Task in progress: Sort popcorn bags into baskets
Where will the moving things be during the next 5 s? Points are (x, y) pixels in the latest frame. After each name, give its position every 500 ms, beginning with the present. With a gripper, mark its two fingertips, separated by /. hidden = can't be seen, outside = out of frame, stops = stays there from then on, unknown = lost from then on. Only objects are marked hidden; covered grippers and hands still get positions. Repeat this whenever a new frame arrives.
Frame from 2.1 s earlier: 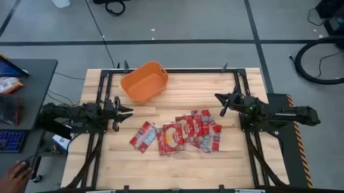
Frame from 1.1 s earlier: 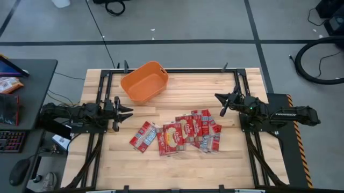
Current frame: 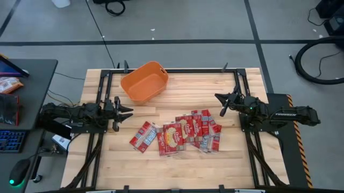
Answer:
red popcorn bag: (201, 123) (201, 123) (201, 123) (201, 123) (201, 123) (201, 123) (200, 123) (199, 123) (197, 123) (194, 116) (191, 109)
red popcorn bag: (185, 129) (185, 129) (185, 129) (185, 129) (185, 129) (185, 129) (184, 129) (184, 129) (183, 129) (180, 128) (176, 127)
red popcorn bag: (193, 128) (193, 128) (193, 128) (193, 128) (193, 128) (193, 128) (193, 128) (192, 128) (191, 128) (188, 127) (184, 125)
robot's left gripper: (133, 110)/(133, 114) (132, 108)/(132, 111) (131, 114)/(129, 118) (129, 102)/(129, 106) (138, 105)/(138, 109) (144, 108)/(144, 113) stops
robot's right gripper: (215, 94)/(215, 94) (215, 92)/(215, 91) (218, 89)/(218, 88) (204, 96)/(204, 95) (195, 111)/(195, 111) (208, 111)/(209, 108) (206, 112)/(210, 108) (201, 116)/(204, 113) (198, 116)/(201, 113) (196, 115)/(197, 114) (193, 105)/(193, 105)

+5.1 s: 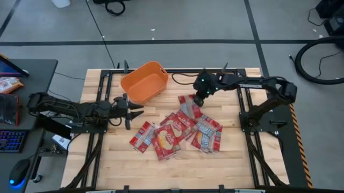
red popcorn bag: (190, 107) (176, 91) (159, 78) (146, 78) (144, 85) (144, 90) stops
robot's left gripper: (144, 106)/(145, 111) (143, 102)/(144, 107) (135, 98)/(136, 103) (134, 104)/(134, 109) (134, 105)/(134, 110) (134, 105)/(135, 109) (134, 106)/(135, 111) (134, 106)/(135, 111) (134, 107)/(135, 111) (134, 101)/(135, 105) (138, 100)/(140, 104)
robot's right gripper: (193, 98)/(193, 98) (182, 80)/(182, 80) (161, 74)/(161, 74) (156, 63)/(156, 62) (144, 92)/(145, 87) (154, 94)/(155, 88) (164, 106)/(166, 100) (169, 108)/(171, 102) (179, 112)/(180, 106) (192, 121)/(194, 115) (178, 126)/(180, 121)

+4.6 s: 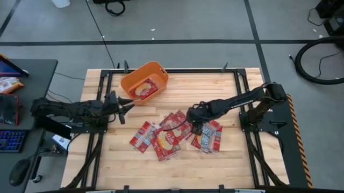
red popcorn bag: (175, 127) (175, 127) (175, 127) (174, 127) (173, 126) (168, 117) (156, 99) (144, 80) (144, 79) (147, 83) (148, 84)
robot's left gripper: (134, 100)/(136, 104) (139, 100)/(140, 105) (140, 103)/(141, 107) (140, 103)/(141, 107) (140, 104)/(141, 108) (140, 104)/(141, 108) (141, 107)/(142, 111) (142, 117)/(141, 122) stops
robot's right gripper: (194, 123)/(195, 117) (177, 126)/(179, 121) (178, 126)/(180, 121) (178, 128)/(181, 123) (178, 125)/(178, 124) (176, 115)/(176, 114) (166, 92)/(166, 91) (150, 78)/(151, 77) (150, 74)/(150, 73) (152, 73)/(151, 68) (153, 91)/(153, 86)

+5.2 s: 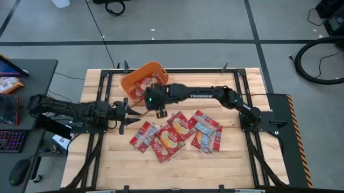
robot's right gripper: (154, 104)/(153, 98) (168, 120)/(168, 114) (185, 130)/(185, 124) (200, 132)/(202, 125) (203, 135)/(207, 125) (206, 133)/(208, 125) (207, 132)/(209, 128) (208, 131)/(209, 129) (207, 129)/(207, 128) stops

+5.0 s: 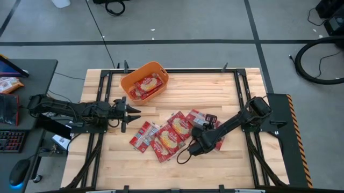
red popcorn bag: (201, 121) (191, 119) (184, 112) (171, 95) (151, 87) (146, 84) (146, 82) (148, 85) (149, 87) stops
robot's left gripper: (141, 112)/(141, 116) (141, 112)/(141, 116) (141, 112)/(141, 116) (141, 111)/(142, 115) (141, 111)/(141, 115) (141, 121)/(139, 126) (141, 120)/(139, 125) stops
robot's right gripper: (206, 126)/(206, 126) (198, 123)/(198, 123) (191, 118)/(192, 118) (181, 101)/(181, 101) (162, 88)/(162, 87) (156, 82)/(156, 82) (155, 76)/(155, 75) (154, 76)/(154, 76) (158, 76)/(158, 72) (155, 87)/(155, 83) (164, 112)/(163, 108)

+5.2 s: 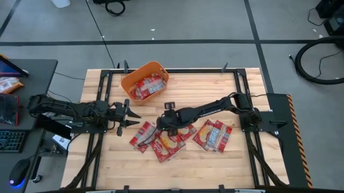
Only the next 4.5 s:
red popcorn bag: (219, 137) (219, 137) (219, 137) (219, 137) (206, 133) (198, 130) stops
red popcorn bag: (206, 135) (206, 135) (206, 135) (206, 135) (196, 131) (190, 129) stops
robot's right gripper: (166, 119)/(165, 115) (191, 126)/(191, 121) (209, 133)/(210, 129) (225, 143)/(227, 139) (211, 140)/(213, 137) (198, 135)/(199, 130) (198, 139)/(199, 135) (193, 146)/(193, 141) stops

